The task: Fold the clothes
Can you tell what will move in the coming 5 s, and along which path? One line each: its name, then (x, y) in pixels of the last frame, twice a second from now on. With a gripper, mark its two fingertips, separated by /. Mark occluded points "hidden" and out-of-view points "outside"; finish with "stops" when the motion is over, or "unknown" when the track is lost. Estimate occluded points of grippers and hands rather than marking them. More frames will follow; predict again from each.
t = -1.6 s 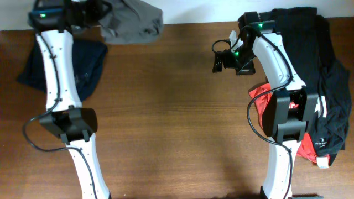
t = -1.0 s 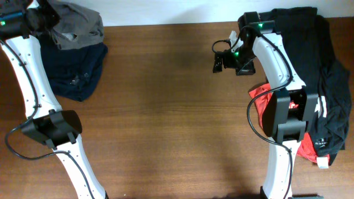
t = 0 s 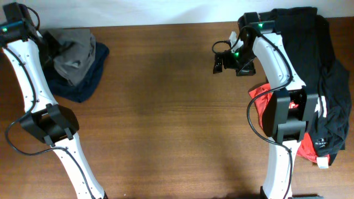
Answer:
folded grey garment: (70, 55) (66, 57) (62, 59) (59, 61) stops
robot's left gripper: (55, 63)/(63, 56) (59, 74)/(75, 64) (35, 44)/(52, 41) (52, 64)/(65, 63) (33, 53)/(61, 50) (10, 22)/(48, 19) (13, 24)/(50, 21) stops
robot's right gripper: (214, 72)/(236, 74) (214, 72)/(236, 74) (214, 71)/(236, 74) (214, 71)/(236, 74) (214, 69)/(237, 72) (239, 15)/(271, 13) (261, 18)/(301, 12) (274, 18)/(318, 14) (277, 37)/(319, 37) (261, 90)/(292, 92) (256, 119)/(284, 122)

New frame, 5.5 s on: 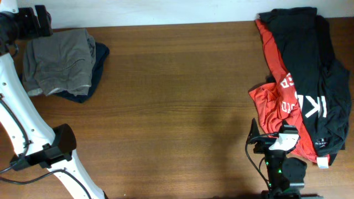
robot's left gripper: (14, 24)/(51, 21) (14, 24)/(51, 21) (14, 24)/(51, 21) (19, 34)/(55, 31) (18, 47)/(57, 43) (75, 96)/(108, 100) (91, 117)/(122, 122) (94, 125)/(124, 129) stops

